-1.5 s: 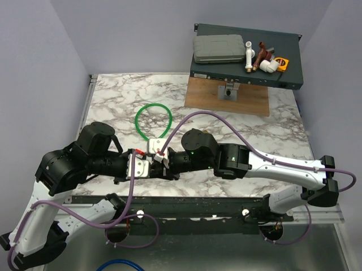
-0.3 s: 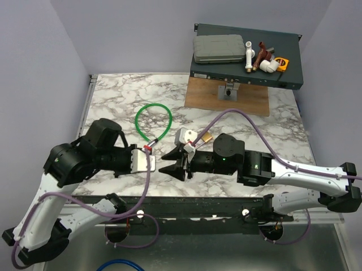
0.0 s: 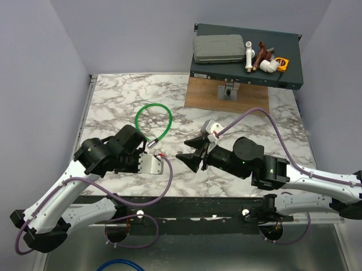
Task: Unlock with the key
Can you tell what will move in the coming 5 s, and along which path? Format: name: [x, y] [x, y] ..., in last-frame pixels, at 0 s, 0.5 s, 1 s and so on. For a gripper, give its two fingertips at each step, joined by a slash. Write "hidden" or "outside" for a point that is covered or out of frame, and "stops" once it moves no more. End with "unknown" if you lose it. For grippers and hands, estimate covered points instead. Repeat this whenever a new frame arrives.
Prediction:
red cable padlock: hidden hidden hidden [129, 171] [132, 175] [134, 177] [135, 175] [136, 174] [135, 174] [134, 162] hidden
robot's left gripper: [129, 160]/[128, 164] [117, 135]/[115, 138] [122, 124]/[121, 128] [143, 171]/[143, 175] [151, 176]/[151, 180] [147, 176]/[147, 180] [149, 172]/[149, 176] [150, 172]/[150, 176] [149, 172]/[149, 176] [147, 159]/[147, 163] [146, 141]/[147, 145]
robot's right gripper: [176, 154]/[183, 142] [181, 136]/[193, 128] [175, 137]/[187, 127] [178, 147]/[187, 133] [169, 168]/[173, 155] [162, 172]/[164, 160] [161, 174]/[162, 163] [158, 170]/[158, 163] [156, 167]/[156, 167] [155, 159]/[155, 159] [154, 142]/[154, 142]

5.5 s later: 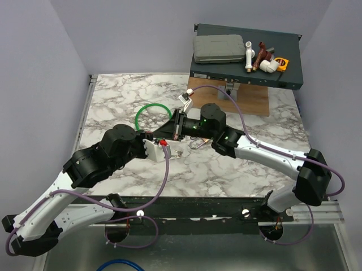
red cable padlock: hidden hidden hidden hidden [144, 162] [143, 164] [143, 163] [143, 159] [143, 160] [144, 160] [138, 166]
robot's left gripper: [143, 131]/[144, 135] [143, 128]/[144, 132] [150, 149]/[151, 153] [152, 157]/[152, 161] [154, 157]/[155, 162] [152, 160]/[153, 164] [152, 157]/[152, 174] [148, 152]/[149, 161] [150, 157]/[150, 157] [150, 156]/[150, 157] [143, 160]/[143, 161]
robot's right gripper: [151, 136]/[151, 136] [156, 136]/[162, 133] [167, 145]/[171, 129] [165, 161]/[163, 142] [156, 164]/[155, 148] [153, 159]/[153, 157] [157, 158]/[157, 155] [156, 155]/[156, 153] [159, 157]/[159, 154] [158, 157]/[158, 151] [150, 155]/[151, 137]

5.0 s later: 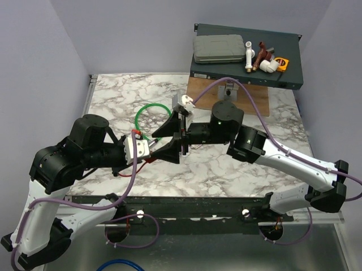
red cable padlock: [137, 166] [137, 166] [137, 163] [139, 155] [136, 127] [137, 132] [136, 133] [134, 137] [131, 141] [129, 144] [132, 150]
small keys of red padlock: hidden hidden hidden hidden hidden hidden hidden hidden hidden [155, 158] [156, 170]
robot's left gripper: [143, 160]/[143, 161] [143, 161]/[143, 161] [142, 160]/[142, 160] [133, 123]/[140, 149] [143, 141]/[145, 154] [138, 131]/[141, 143] [142, 134]/[144, 144] [143, 140]/[143, 141] [139, 145]/[139, 145] [137, 148]/[137, 148] [134, 152]/[135, 153]
robot's right gripper: [150, 156]/[151, 137] [146, 163]/[146, 149] [146, 159]/[146, 156] [149, 153]/[150, 150] [151, 130]/[152, 127] [151, 134]/[152, 131] [150, 136]/[151, 133] [147, 140]/[147, 138] [150, 150]/[150, 147] [144, 155]/[144, 152] [139, 161]/[139, 158]

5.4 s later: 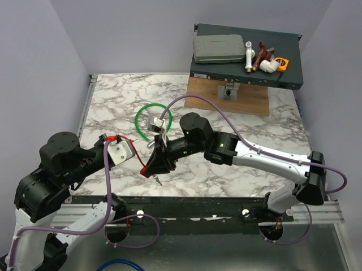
red cable padlock: [135, 155] [136, 141] [168, 136] [213, 130] [226, 135] stops
small keys of red padlock: [157, 180] [163, 165] [186, 158] [216, 149] [221, 156] [221, 160] [222, 160] [222, 160] [222, 160] [222, 160] hidden
robot's left gripper: [131, 139]/[132, 140] [135, 147]/[141, 172] [131, 139]/[142, 167] [131, 141]/[145, 160] [134, 146]/[147, 163] [132, 145]/[144, 163] [117, 146]/[133, 159] [114, 148]/[131, 160] [115, 149]/[132, 160] [116, 151]/[133, 162] [122, 149]/[138, 160]
robot's right gripper: [145, 174]/[145, 171] [153, 164]/[154, 161] [178, 149]/[180, 148] [219, 136]/[221, 136] [223, 144]/[229, 145] [222, 138]/[232, 141] [175, 156]/[186, 152] [163, 149]/[172, 144] [160, 156]/[166, 152] [163, 156]/[163, 156] [159, 155]/[159, 155]

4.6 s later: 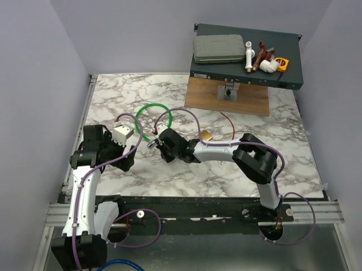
small silver key: hidden [158, 158] [153, 158] [149, 159] [149, 160] [150, 162] stops
robot's left gripper: [116, 152]/[133, 162] [125, 149]/[140, 159] [142, 151]/[149, 169] [149, 153]/[152, 170] [152, 160]/[152, 167] [152, 166]/[152, 166] [150, 168]/[150, 168] [148, 167]/[148, 167] stops
robot's right gripper: [162, 156]/[162, 156] [156, 153]/[156, 153] [151, 153]/[151, 153] [148, 155]/[148, 155] [146, 157]/[146, 157] [148, 159]/[148, 159] [154, 161]/[154, 161] [155, 163]/[156, 159] [149, 158]/[152, 145] [151, 165]/[153, 160] [148, 166]/[149, 163]

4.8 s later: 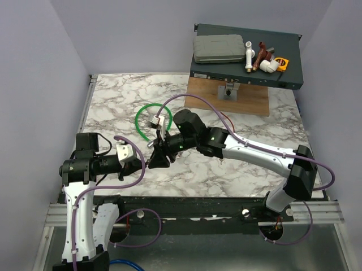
robot's right gripper: [148, 167]/[150, 160] [149, 165]/[149, 165] [152, 165]/[152, 165] [152, 164]/[152, 164] [153, 166]/[153, 166] [153, 163]/[153, 163] [152, 162]/[152, 162] [152, 164]/[152, 163] [152, 165]/[152, 165] [153, 165]/[155, 156] [153, 161]/[156, 149]

